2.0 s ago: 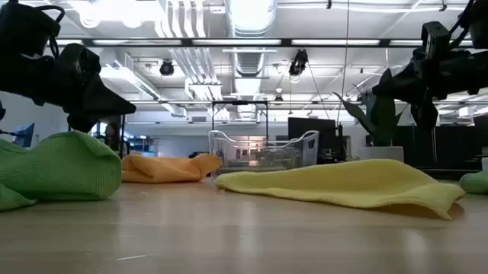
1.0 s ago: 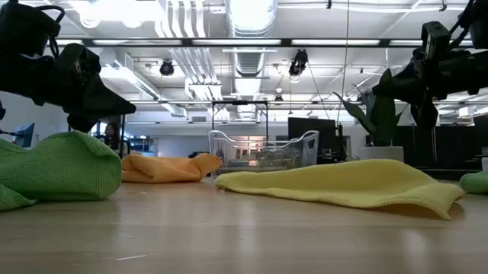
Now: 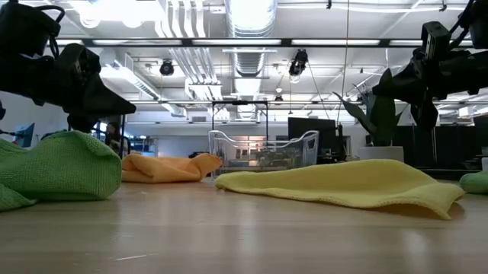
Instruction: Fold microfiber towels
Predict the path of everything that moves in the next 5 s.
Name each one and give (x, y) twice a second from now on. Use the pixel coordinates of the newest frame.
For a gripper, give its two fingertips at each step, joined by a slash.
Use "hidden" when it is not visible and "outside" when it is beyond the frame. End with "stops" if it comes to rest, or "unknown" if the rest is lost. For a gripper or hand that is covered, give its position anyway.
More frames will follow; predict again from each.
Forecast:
robot's left gripper: (133, 121)/(133, 121) (133, 121)/(133, 121) (133, 121)/(133, 121) (140, 100)/(140, 100) (125, 4)/(125, 4) outside outside (214, 12)/(214, 12) (195, 18)/(195, 18) (188, 19)/(188, 19) (167, 9)/(167, 9)
robot's right gripper: (371, 94)/(371, 94) (371, 94)/(371, 94) (370, 91)/(370, 91) (369, 86)/(369, 86) (382, 15)/(382, 15) outside (330, 50)/(329, 50) (307, 94)/(307, 94) (332, 156)/(330, 155) (280, 155)/(276, 153) (245, 154)/(241, 151)

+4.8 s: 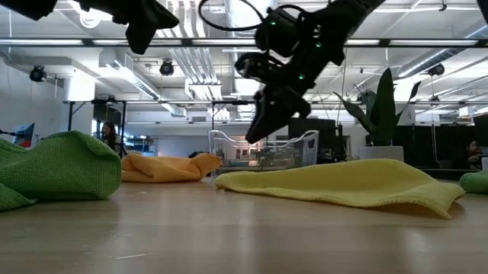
yellow microfiber towel: (347, 185) (347, 185) (347, 185) (348, 185) (352, 185) (362, 187) (366, 187) stops
robot's left gripper: (177, 20)/(177, 20) outside outside outside stops
robot's right gripper: (248, 142)/(245, 140) (241, 170)/(236, 166) (236, 178)/(232, 174) (242, 181)/(238, 178) (244, 183)/(243, 183) (242, 183)/(239, 182) (243, 171)/(239, 168) (263, 149)/(259, 146) (271, 151)/(268, 148) (293, 153)/(291, 150) (287, 157)/(285, 155)

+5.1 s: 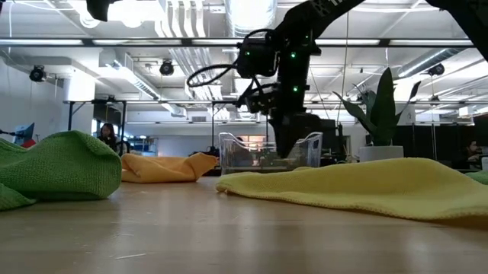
robot's right gripper: (281, 157)/(279, 155) (253, 134)/(252, 132) (259, 144)/(258, 142) (254, 144)/(253, 143) (235, 134)/(235, 132) (242, 137)/(242, 136) (257, 138)/(256, 137) (261, 130)/(260, 130) (245, 151)/(244, 149) (249, 151)/(245, 151) (249, 158)/(242, 157)

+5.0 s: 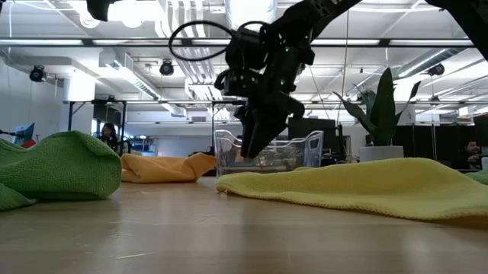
yellow microfiber towel: (366, 187) (345, 184) (324, 181) (287, 142) (253, 101) (254, 94) (257, 87) (262, 78) (265, 67) (267, 60) (270, 54)
robot's left gripper: outside outside outside outside outside (194, 14)/(200, 19) (203, 36)/(212, 47) (218, 38)/(223, 47) (221, 38)/(225, 46) (227, 40)/(228, 48) (238, 47)/(240, 54)
robot's right gripper: (249, 158)/(242, 157) (246, 193)/(242, 191) (242, 145)/(242, 145) (255, 46)/(255, 46) outside outside outside outside outside outside outside

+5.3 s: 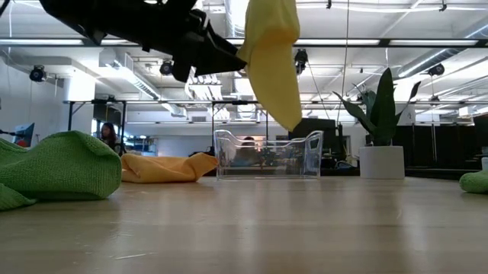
yellow microfiber towel: (271, 49) (269, 49) (259, 45) (242, 40) (226, 34) (240, 42) (268, 46) (267, 65) (299, 147) (302, 158) (289, 168)
robot's left gripper: (242, 54)/(245, 63) (242, 54)/(243, 57) (229, 58)/(229, 58) (198, 12)/(198, 12) outside outside outside outside outside (192, 66)/(192, 66) (190, 112)/(190, 112)
robot's right gripper: outside outside outside outside outside outside outside outside outside (342, 92)/(342, 92) (322, 128)/(322, 128)

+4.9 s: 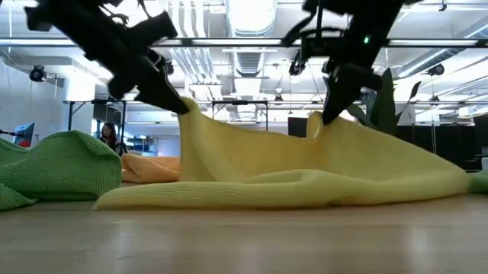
yellow microfiber towel: (290, 167) (286, 172) (276, 186) (276, 186) (276, 186) (276, 186) (276, 186) (233, 193) (225, 192) stops
robot's left gripper: (189, 110)/(189, 110) (183, 130)/(183, 130) (183, 117)/(185, 123) (203, 103)/(204, 108) (209, 76)/(208, 63) (169, 80)/(168, 57) (192, 181)/(194, 180) (108, 216)/(108, 216) (141, 104)/(141, 104) (126, 117)/(126, 117) (204, 102)/(204, 102)
robot's right gripper: (323, 123)/(323, 123) (321, 136)/(321, 136) (316, 124)/(316, 121) (333, 102)/(333, 101) (347, 51)/(345, 57) outside outside (407, 34)/(405, 41) (404, 76)/(403, 83) (353, 75)/(353, 82) (352, 154)/(356, 157)

